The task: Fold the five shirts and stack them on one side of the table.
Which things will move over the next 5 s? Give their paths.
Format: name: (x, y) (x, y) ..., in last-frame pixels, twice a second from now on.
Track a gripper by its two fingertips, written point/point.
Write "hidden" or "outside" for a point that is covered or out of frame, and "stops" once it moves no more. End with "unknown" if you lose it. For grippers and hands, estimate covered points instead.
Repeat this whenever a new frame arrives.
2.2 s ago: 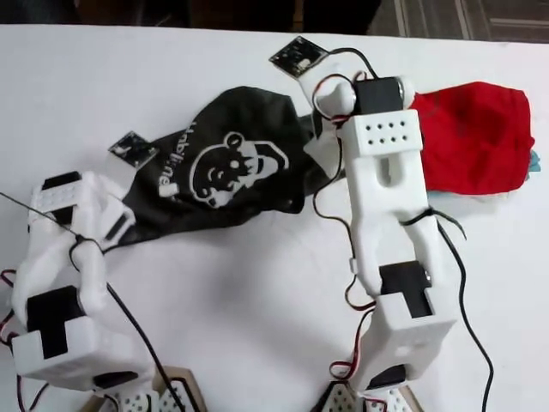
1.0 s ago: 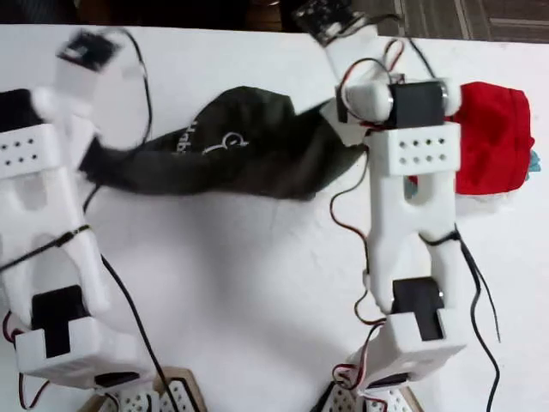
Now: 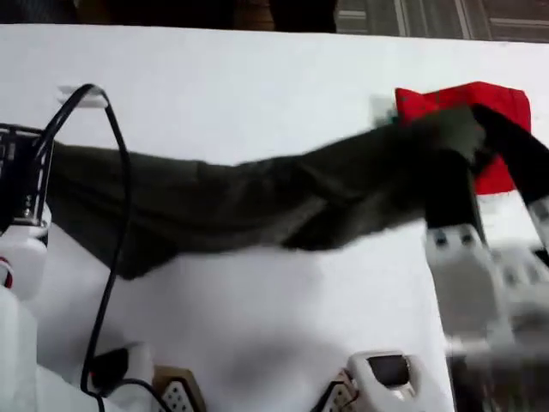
dark green printed shirt: (249, 197) (247, 220) (234, 182) (229, 177) (230, 182) (233, 183) (233, 176) (236, 183) (237, 197) (235, 208) (235, 217)
left gripper: (36, 163)/(45, 163) (29, 146)/(37, 146) (65, 87)/(72, 87) (86, 89)/(93, 89) (96, 102)/(102, 102) (102, 109)/(108, 109) (99, 95)/(106, 95) (110, 106)/(117, 106) (112, 132)/(119, 132) (98, 170)/(105, 170) (88, 223)/(95, 223)
right gripper: (453, 140)/(472, 112) (441, 115)/(468, 93) (380, 67)/(389, 56) (349, 83)/(350, 74) (344, 88)/(344, 79) (343, 86)/(344, 77) (341, 80)/(342, 72) (327, 102)/(329, 95) (323, 132)/(324, 125) (328, 167)/(328, 159) (333, 214)/(333, 205)

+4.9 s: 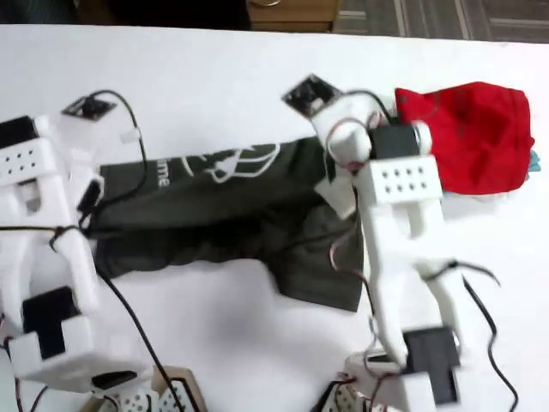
dark green printed shirt: (234, 216) (236, 221) (237, 221) (237, 221) (237, 221) (235, 203) stops
left gripper: (86, 215)/(93, 215) (99, 257)/(106, 256) (99, 263)/(119, 256) (75, 198)/(102, 185) (101, 191)/(123, 178) (106, 161)/(112, 160) (101, 172)/(110, 169) (97, 183)/(107, 179) (93, 193)/(104, 189) (95, 208)/(105, 205) (97, 223)/(106, 220)
right gripper: (331, 203)/(331, 194) (341, 259)/(342, 251) (339, 276)/(341, 257) (337, 205)/(330, 175) (309, 177)/(306, 158) (317, 153)/(316, 145) (314, 147)/(312, 134) (311, 142)/(308, 123) (308, 136)/(305, 112) (303, 179)/(298, 154) (298, 221)/(291, 196)

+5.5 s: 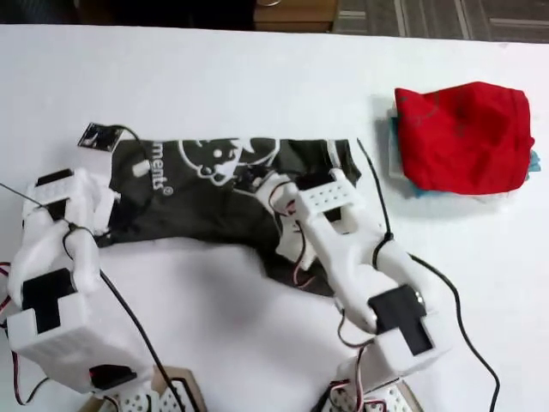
dark green printed shirt: (233, 200) (233, 201) (233, 200) (233, 200) (232, 198) (229, 190) (226, 182) stops
right gripper: (293, 264)/(284, 239) (293, 275)/(285, 254) (293, 270)/(287, 254) (293, 266)/(289, 255) (294, 251)/(293, 244) (302, 195)/(301, 187) (310, 138)/(310, 130) (267, 163)/(265, 154) (224, 188)/(220, 179) (229, 200)/(225, 190) (232, 185)/(223, 165)

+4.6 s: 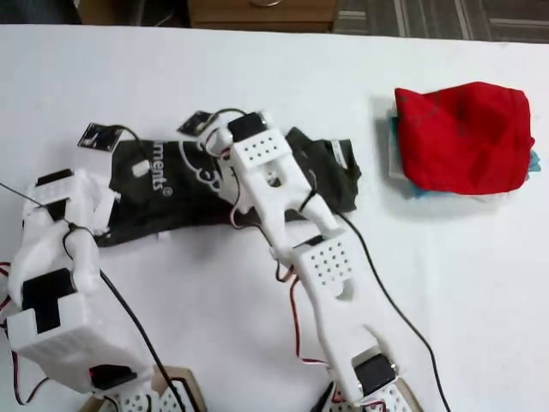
dark green printed shirt: (226, 185) (226, 185) (226, 185) (226, 185) (208, 187) (181, 192) (154, 196) (181, 192) (205, 191) (212, 189) (213, 187)
left gripper: (99, 238)/(107, 236) (95, 227)/(109, 224) (87, 196)/(114, 190) (95, 196)/(111, 192) (80, 197)/(91, 193) (52, 197)/(62, 194) (25, 197)/(32, 194) (133, 173)/(140, 172) (225, 168)/(232, 169) (232, 165)/(245, 168) (211, 159)/(232, 165)
right gripper: (230, 203)/(226, 193) (247, 176)/(239, 154) (298, 150)/(294, 125) (333, 153)/(329, 128) (350, 180)/(349, 155) (360, 219)/(360, 193) (369, 257)/(371, 232) (365, 278)/(365, 257) (363, 284)/(363, 265) stops

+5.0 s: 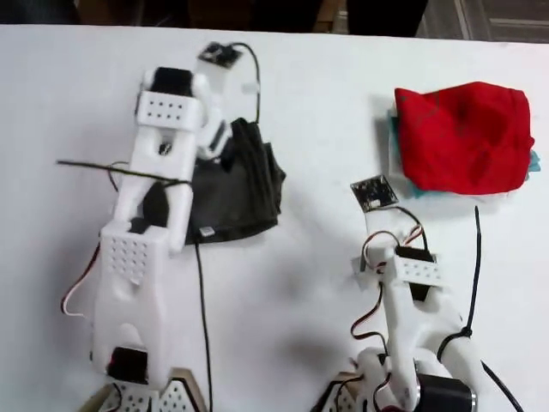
dark green printed shirt: (213, 187) (213, 188) (213, 188) (213, 188) (213, 188) (214, 187) (218, 187) (227, 186) (318, 151) (416, 134) (447, 132)
left gripper: (208, 157)/(228, 163) (261, 180)/(280, 185) (226, 152)/(250, 155) (165, 194)/(194, 190) (97, 253)/(132, 243) (83, 265)/(119, 253) stops
right gripper: (363, 284)/(363, 265) (363, 284)/(363, 265) (363, 284)/(363, 265) (327, 242)/(320, 225) (283, 189)/(266, 175) (261, 181)/(244, 165) (256, 181)/(242, 166) (264, 176)/(258, 168) (349, 129)/(346, 121) (446, 118)/(446, 108) (492, 126)/(493, 116)

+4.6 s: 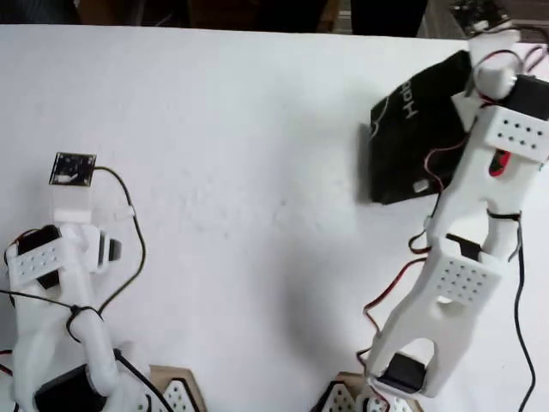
dark green printed shirt: (435, 131) (450, 132) (452, 134) stops
blue shirt: hidden hidden hidden hidden hidden hidden hidden hidden (17, 156) (211, 151) (259, 231)
left gripper: (83, 264)/(119, 252) (83, 264)/(119, 252) (83, 264)/(119, 252) (53, 254)/(87, 238) (7, 238)/(39, 215) outside outside outside (9, 148)/(17, 144) (159, 144)/(167, 143) (178, 182)/(189, 181)
right gripper: (466, 118)/(466, 108) (498, 128)/(499, 118) (507, 128)/(505, 113) (504, 119)/(497, 99) (469, 107)/(464, 86) (446, 103)/(445, 78) (440, 112)/(440, 87) (438, 115)/(439, 90) (428, 154)/(432, 124) (412, 187)/(417, 157) (378, 218)/(378, 190)

